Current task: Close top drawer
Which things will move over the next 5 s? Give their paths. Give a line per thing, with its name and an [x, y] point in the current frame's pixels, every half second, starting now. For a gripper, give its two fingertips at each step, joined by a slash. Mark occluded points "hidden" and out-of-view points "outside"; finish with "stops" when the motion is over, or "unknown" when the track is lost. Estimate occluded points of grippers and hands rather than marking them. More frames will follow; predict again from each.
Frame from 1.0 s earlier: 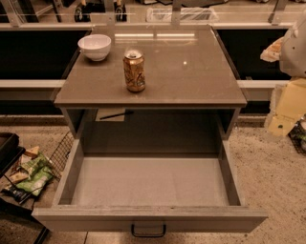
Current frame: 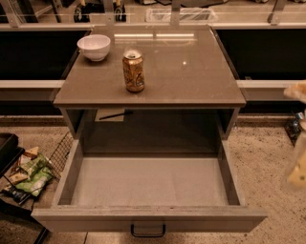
grey top drawer: [150, 174] [150, 174] [150, 174] [150, 174] [150, 174] [150, 174] [150, 172] [150, 164] [150, 150] [150, 148] [150, 141]
robot gripper with yellow fingers: [285, 91]/[292, 187] [300, 148]/[294, 216] [281, 172]/[285, 190] [268, 198]/[273, 216] [242, 219]/[249, 232] [214, 231]/[216, 241] [201, 228]/[196, 240] [190, 219]/[185, 231] [180, 203]/[178, 212] [179, 201]/[176, 210] [174, 195]/[171, 204]

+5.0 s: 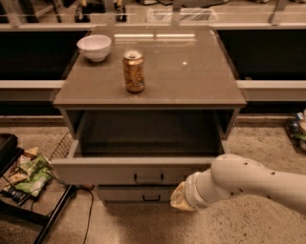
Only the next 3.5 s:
grey top drawer: [150, 141] [150, 130] [151, 124] [150, 119] [150, 117] stops
robot gripper with yellow fingers: [174, 195]/[171, 204] [175, 189]/[172, 198] [175, 171]/[173, 179] [175, 163]/[173, 170] [177, 155]/[175, 163] [176, 158]/[175, 165] [169, 182]/[171, 190] [192, 193]/[195, 202]

